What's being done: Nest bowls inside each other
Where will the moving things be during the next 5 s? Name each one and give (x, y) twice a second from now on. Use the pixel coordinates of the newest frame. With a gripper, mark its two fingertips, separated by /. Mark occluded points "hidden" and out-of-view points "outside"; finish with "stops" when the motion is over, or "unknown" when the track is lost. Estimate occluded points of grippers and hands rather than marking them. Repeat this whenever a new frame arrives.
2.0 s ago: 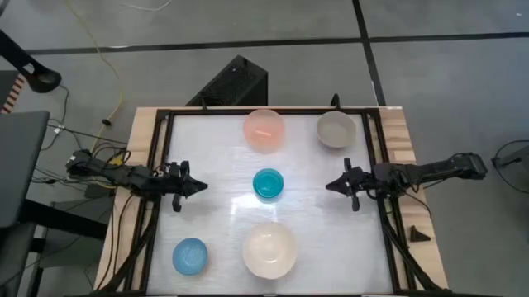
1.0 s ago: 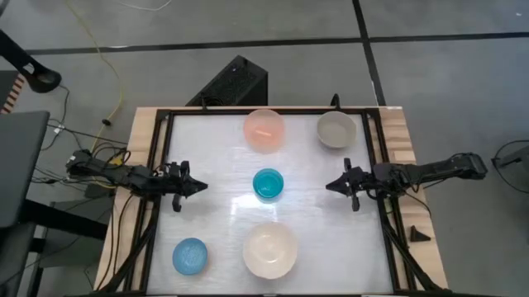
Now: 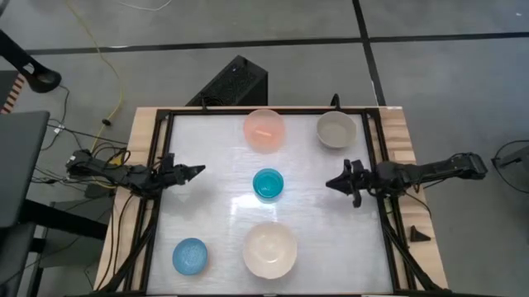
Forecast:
pink bowl: (264, 130) (264, 130) (264, 130) (264, 130) (264, 130) (264, 130) (264, 130) (264, 130) (262, 131) (256, 157) (257, 197)
robot's left gripper: (204, 166)/(204, 166) (204, 164)/(204, 164) (195, 157)/(195, 157) (189, 138)/(190, 141) (194, 138)/(195, 141) (194, 139)/(195, 141) (194, 139)/(195, 142) (194, 139)/(195, 142) (194, 139)/(195, 142) (193, 138)/(195, 140) (190, 132)/(192, 135)
robot's right gripper: (325, 184)/(325, 183) (327, 167)/(326, 167) (341, 143)/(340, 142) (302, 132)/(302, 130) (267, 139)/(268, 137) (265, 137)/(267, 128) (269, 146)/(271, 136) (265, 149)/(266, 142) (257, 142)/(257, 142) (256, 166)/(256, 165) (266, 220)/(266, 219)

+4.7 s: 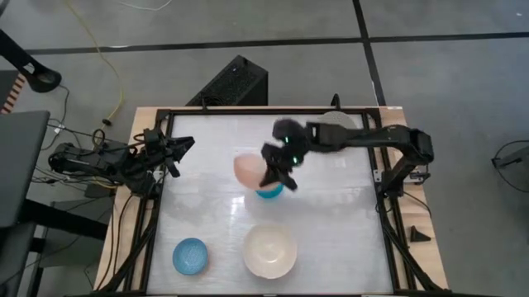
pink bowl: (254, 172) (259, 210) (271, 228) stops
large cream bowl: (269, 250) (269, 250) (275, 238) (276, 228) stops
robot's right gripper: (261, 186)/(260, 186) (263, 232)/(263, 231) (272, 263)/(272, 263) (269, 251)/(269, 250) (266, 258)/(269, 249) (257, 260)/(261, 249) (258, 244)/(262, 233) (274, 177)/(283, 168) (311, 156)/(319, 148) (320, 142)/(327, 135) (319, 145)/(324, 138)

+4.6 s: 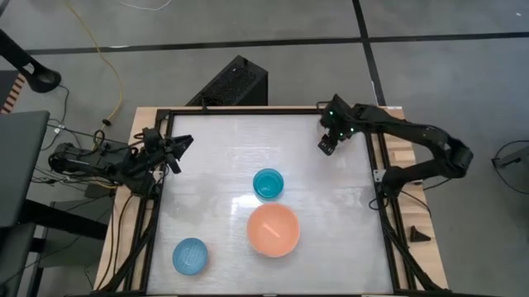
gray bowl: (336, 130) (335, 130) (322, 129) (295, 147) (274, 189) (272, 208) (275, 221) stops
robot's left gripper: (192, 136)/(193, 138) (190, 133)/(192, 135) (189, 132)/(191, 134) (189, 132)/(191, 133) (189, 131)/(190, 133) (190, 131)/(192, 132) (190, 131)/(192, 133) (198, 154)/(200, 156) (195, 200)/(194, 203) (194, 226)/(193, 231) (198, 239)/(197, 246)
robot's right gripper: (321, 142)/(327, 135) (319, 147)/(324, 140) (314, 147)/(314, 147) (294, 150)/(294, 150) (281, 203)/(281, 203) (277, 238)/(277, 237) (279, 246)/(279, 245) (265, 254)/(267, 240) (251, 221)/(255, 207) (275, 165)/(282, 153) (292, 152)/(299, 141)

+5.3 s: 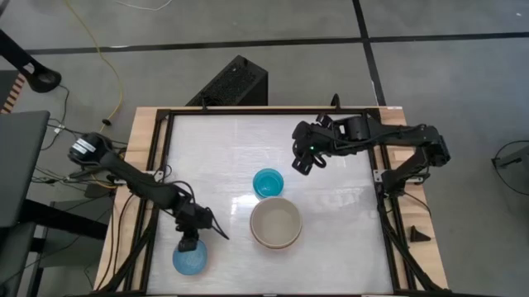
pink bowl: (276, 224) (276, 224) (276, 224) (276, 224) (276, 224) (276, 223) (276, 219) (277, 214) stops
large cream bowl: (276, 224) (276, 224) (276, 224) (276, 224) (276, 224) (276, 224) (276, 219) (277, 215) stops
gray bowl: (276, 222) (276, 222) (276, 222) (276, 222) (276, 222) (276, 221) (276, 217) (277, 213) stops
light blue patterned bowl: (190, 257) (218, 235) (245, 218) (266, 218) (274, 224) (277, 222) (276, 217) (275, 211) (274, 207) stops
robot's left gripper: (198, 239)/(198, 246) (216, 241)/(216, 242) (250, 204)/(250, 204) (268, 205)/(268, 205) (274, 208)/(274, 209) (281, 204)/(282, 210) (273, 193)/(275, 204) (271, 188)/(271, 199) (255, 174)/(252, 186) (254, 177)/(250, 187) (259, 174)/(256, 185)
robot's right gripper: (294, 148)/(301, 137) (300, 149)/(306, 137) (305, 150)/(311, 138) (310, 149)/(317, 138) (321, 143)/(328, 132) (326, 143)/(333, 132) (326, 150)/(332, 138) (326, 153)/(333, 142) (322, 160)/(329, 150) (330, 151)/(336, 141) (336, 144)/(342, 134)

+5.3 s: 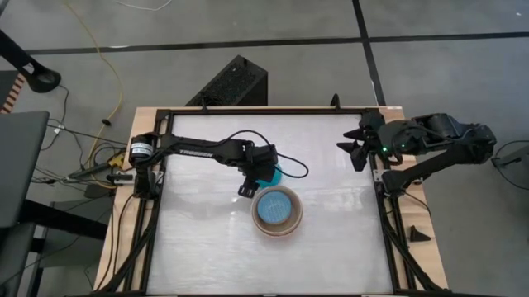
small teal bowl: (267, 175) (269, 173) (270, 171) (262, 167) (272, 166) (276, 179) (279, 197) (279, 203) stops
robot's left gripper: (264, 175)/(260, 185) (261, 178)/(258, 188) (264, 182)/(264, 184) (262, 179)/(262, 179) (271, 174)/(271, 174) (275, 179)/(275, 179) (277, 203)/(277, 203) (276, 217)/(276, 217) (286, 215)/(286, 219) (289, 200)/(287, 209) (265, 151)/(266, 163)
robot's right gripper: (337, 144)/(343, 135) (337, 143)/(344, 134) (337, 143)/(344, 134) (337, 143)/(343, 134) (337, 143)/(344, 134) (337, 143)/(344, 134) (338, 144)/(345, 135) (338, 144)/(344, 135) (338, 147)/(344, 137) (337, 154)/(342, 144) (308, 194)/(311, 184)

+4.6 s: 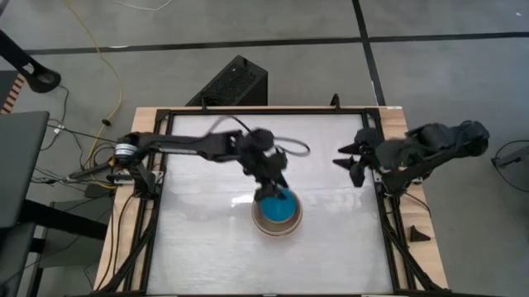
robot's left gripper: (289, 189)/(287, 199) (257, 147)/(258, 159) (201, 117)/(206, 129) (179, 113)/(184, 124) (179, 115)/(184, 126) (163, 116)/(168, 127) (173, 143)/(176, 151) (188, 157)/(191, 164) (197, 164)/(200, 170) (202, 164)/(205, 170) (204, 173)/(206, 179)
robot's right gripper: (334, 160)/(339, 149) (302, 199)/(304, 191) (287, 220)/(287, 220) (285, 230)/(285, 230) (287, 228)/(287, 227) (297, 205)/(297, 202) (312, 185)/(313, 183) (322, 183)/(323, 181) (328, 185)/(328, 184) stops

